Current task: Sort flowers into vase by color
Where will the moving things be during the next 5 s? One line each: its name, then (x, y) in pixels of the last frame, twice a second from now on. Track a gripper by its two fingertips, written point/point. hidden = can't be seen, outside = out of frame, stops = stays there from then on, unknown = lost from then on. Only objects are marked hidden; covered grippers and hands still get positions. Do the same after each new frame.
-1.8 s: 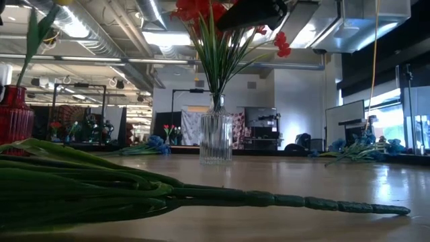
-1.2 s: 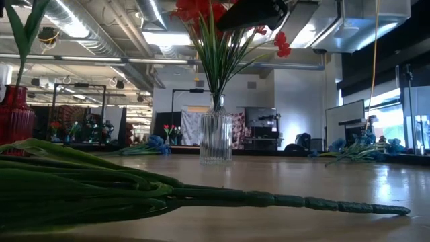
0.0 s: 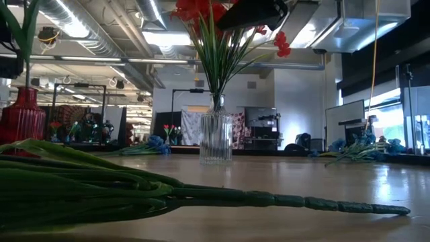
yellow tulip: hidden (69, 30) (64, 35) (63, 32) (66, 32) (70, 33) (68, 34) (64, 33) (49, 32) (31, 33) (28, 34)
robot's left gripper: outside outside outside outside (85, 15)/(85, 14) (88, 16)/(88, 16) (87, 16)/(87, 15) (84, 17)/(84, 15) (62, 25)/(56, 14) (17, 17)/outside (39, 9)/outside

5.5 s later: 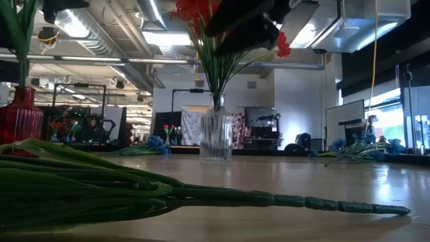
yellow tulip: hidden hidden hidden hidden hidden (336, 187) (336, 187) (342, 176) (353, 156) (364, 137) (342, 93)
green leafy bunch with thick stem: (118, 190) (118, 190) (117, 189) (116, 189) (115, 189) (92, 180) (77, 175) (71, 165) (60, 150) (49, 134) (63, 168)
robot's left gripper: (90, 4)/outside (91, 3)/outside outside outside outside outside outside outside outside outside outside
robot's right gripper: (203, 20)/(213, 45) outside/(292, 33) (362, 10)/(388, 47) outside outside (384, 138)/(429, 139) outside outside outside (429, 149)/(426, 148) (369, 96)/(369, 96)

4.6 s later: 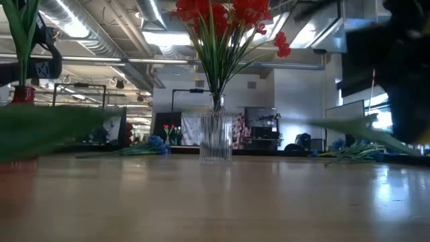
yellow tulip: (366, 133) (336, 83) hidden hidden hidden hidden hidden hidden hidden hidden hidden
green leafy bunch with thick stem: (47, 131) (67, 177) stops
robot's right gripper: (402, 132)/(401, 131) (359, 89)/(358, 88) outside outside outside outside outside outside outside outside outside

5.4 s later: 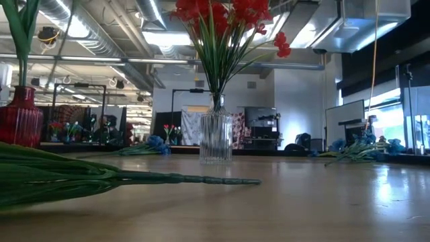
yellow tulip: (63, 42) (48, 40) (46, 39) (46, 35) (44, 33) (42, 35) stops
robot's left gripper: outside outside outside outside (70, 5)/(68, 1) (20, 11)/outside outside (106, 16)/(111, 12) (130, 69)/(136, 68) (133, 123)/(139, 123) (133, 151)/(143, 151)

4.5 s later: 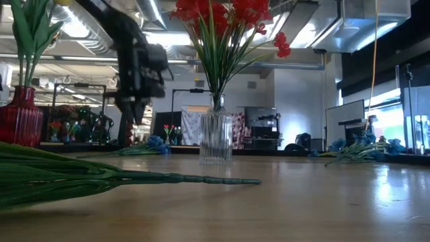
blue flower bunch: (141, 148) (140, 148) (144, 144) (145, 41) hidden hidden hidden hidden hidden hidden hidden
robot's left gripper: (133, 123)/(139, 123) (133, 151)/(143, 151) (141, 149)/(142, 149) (157, 60)/(157, 59) outside outside outside outside outside outside outside

